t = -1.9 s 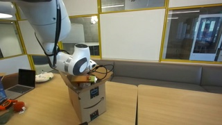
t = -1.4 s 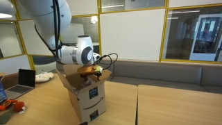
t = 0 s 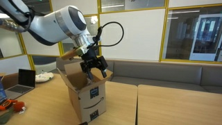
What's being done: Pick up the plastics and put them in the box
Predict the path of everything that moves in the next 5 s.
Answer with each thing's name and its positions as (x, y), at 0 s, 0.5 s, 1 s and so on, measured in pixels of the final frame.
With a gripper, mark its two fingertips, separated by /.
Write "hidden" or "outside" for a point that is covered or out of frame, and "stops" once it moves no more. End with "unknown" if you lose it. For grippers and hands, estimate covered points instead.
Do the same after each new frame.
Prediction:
gripper: (105, 77)/(93, 79) (98, 96)/(86, 93) (94, 116)/(84, 106) outside/(86, 113) outside/(82, 118) outside/(80, 118) outside/(79, 121) outside/(78, 124) outside outside outside

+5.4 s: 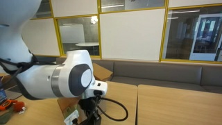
white spray bottle with yellow label: (91, 124) (103, 119) (111, 103) (117, 82) (115, 68) (109, 60) (99, 59) (93, 62) (89, 73) (90, 85) (85, 94)
gripper: outside (103, 117)/(99, 113) (109, 92)/(104, 90) (115, 70)/(111, 70) (113, 56)/(108, 56) (107, 49)/(103, 50) (99, 47)/(95, 48) (90, 50)/(86, 50) (90, 63)/(86, 63) (92, 74)/(88, 74) (94, 73)/(84, 73)

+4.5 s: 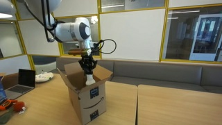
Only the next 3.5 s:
white spray bottle with yellow label: (91, 84) (85, 93) (84, 94) stops
gripper: (92, 74)/(88, 74) (94, 73)/(84, 73) (94, 71)/(84, 71) (102, 63)/(90, 65) (111, 62)/(98, 64) (114, 76)/(95, 75) (112, 73)/(89, 70) (112, 75)/(87, 71)

